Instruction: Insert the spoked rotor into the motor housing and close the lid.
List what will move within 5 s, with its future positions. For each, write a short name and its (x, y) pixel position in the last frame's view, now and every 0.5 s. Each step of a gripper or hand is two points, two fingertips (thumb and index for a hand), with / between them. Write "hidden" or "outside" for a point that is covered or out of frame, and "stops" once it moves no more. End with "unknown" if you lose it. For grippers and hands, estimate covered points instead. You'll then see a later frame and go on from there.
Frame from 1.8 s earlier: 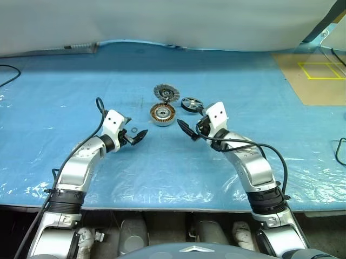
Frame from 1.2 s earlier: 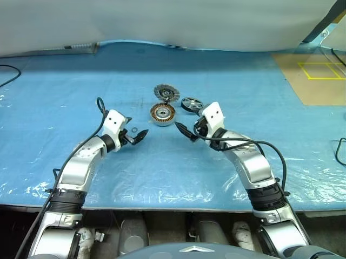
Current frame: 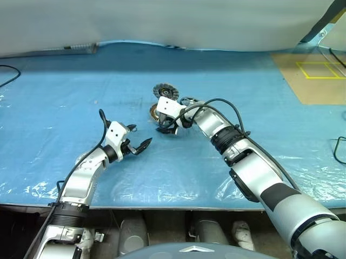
motor housing with copper coils: (163, 114) (165, 117) (175, 129) (178, 135) stops
round gray motor lid: (167, 93) (169, 97) (179, 108) (181, 112) stops
small metal ring washer: (134, 130) (134, 130) (134, 130) (134, 130) (134, 130) (134, 130) (134, 130) (144, 128) (161, 129) (168, 131) (175, 133)
left gripper: (136, 126)/(152, 138) (136, 125)/(152, 138) (136, 126)/(152, 138) (138, 125)/(153, 138) (136, 125)/(150, 136) (132, 124)/(144, 133) (128, 124)/(138, 129) (143, 125)/(147, 129) (160, 126)/(163, 131) (167, 124)/(171, 133) (174, 123)/(179, 136)
right gripper: (156, 129)/(159, 112) (163, 128)/(166, 115) (176, 140)/(178, 127) (173, 151)/(177, 132) (175, 148)/(183, 131) (183, 145)/(196, 131) (191, 141)/(209, 131) (188, 144)/(206, 132) (186, 147)/(203, 134) stops

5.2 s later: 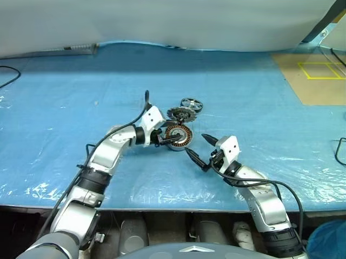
left gripper: (177, 123)/(182, 137) (160, 135)/(162, 137) (153, 140)/(154, 141) stops
right gripper: (185, 148)/(202, 134) (189, 138)/(194, 133) (179, 134)/(180, 132) (177, 135)/(179, 133) (176, 135)/(178, 133) (209, 127)/(211, 126) (202, 116)/(207, 110) (193, 109)/(199, 101) (193, 112)/(197, 105) (193, 111)/(196, 106) (191, 111)/(194, 107)

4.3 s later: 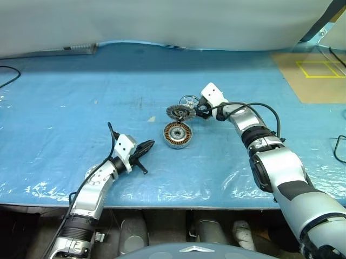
spoked rotor: (190, 104) (190, 104) (190, 104) (191, 105) (197, 121) (202, 136) (205, 146) stops
right gripper: (193, 111)/(196, 106) (192, 111)/(195, 106) (191, 110)/(193, 106) (191, 108)/(194, 103) (201, 121)/(204, 113) (210, 134)/(215, 123) (215, 139)/(220, 126) (207, 145)/(212, 132) (205, 151)/(208, 138) stops

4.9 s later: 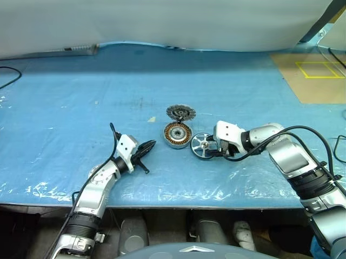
spoked rotor: (204, 146) (207, 145) (209, 143) (193, 136) (181, 129) (181, 129) (182, 130) (180, 132) (178, 133) stops
right gripper: (206, 152)/(207, 139) (209, 150)/(210, 139) (212, 148)/(213, 139) (196, 142)/(197, 132) (184, 135)/(185, 126) (185, 136)/(187, 126) (185, 136)/(187, 127) (183, 141)/(188, 127) (191, 141)/(195, 126) (192, 118)/(194, 111) (180, 103)/(182, 101)

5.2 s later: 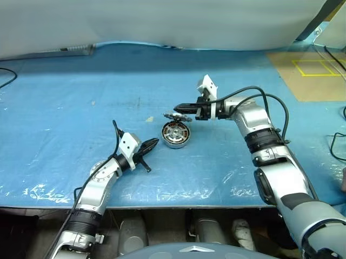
round gray motor lid: (177, 117) (174, 129) (175, 126) (176, 117) (177, 108) (177, 111) (177, 111) (176, 113) (176, 121) (175, 129) (174, 131)
right gripper: (174, 109)/(175, 107) (169, 129)/(171, 128) (176, 137)/(180, 131) (184, 140)/(193, 128) (193, 144)/(205, 126) (197, 132)/(203, 125) (191, 103)/(192, 101) (170, 105)/(172, 103) (170, 113)/(172, 112) (170, 122)/(171, 121) (169, 124)/(174, 119)
human hand: (342, 188)/(344, 170) outside outside outside (177, 98)/(182, 103) (321, 152)/(317, 145) outside outside outside outside outside

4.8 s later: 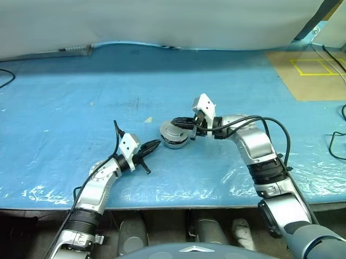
left gripper: (159, 140)/(161, 141) (160, 140)/(161, 141) (159, 140)/(161, 141) (159, 140)/(160, 141) (158, 140)/(160, 141) (158, 140)/(160, 141) (158, 140)/(160, 141) (156, 129)/(158, 130) (154, 118)/(156, 119) (163, 128)/(165, 130) (167, 128)/(169, 129)
right gripper: (171, 122)/(172, 120) (165, 127)/(177, 116) (165, 131)/(177, 118) (166, 135)/(176, 122) (170, 135)/(179, 122) (168, 134)/(178, 121) (168, 133)/(178, 121) (167, 134)/(177, 121) (167, 134)/(177, 121) (167, 134)/(177, 121) (167, 137)/(181, 121)

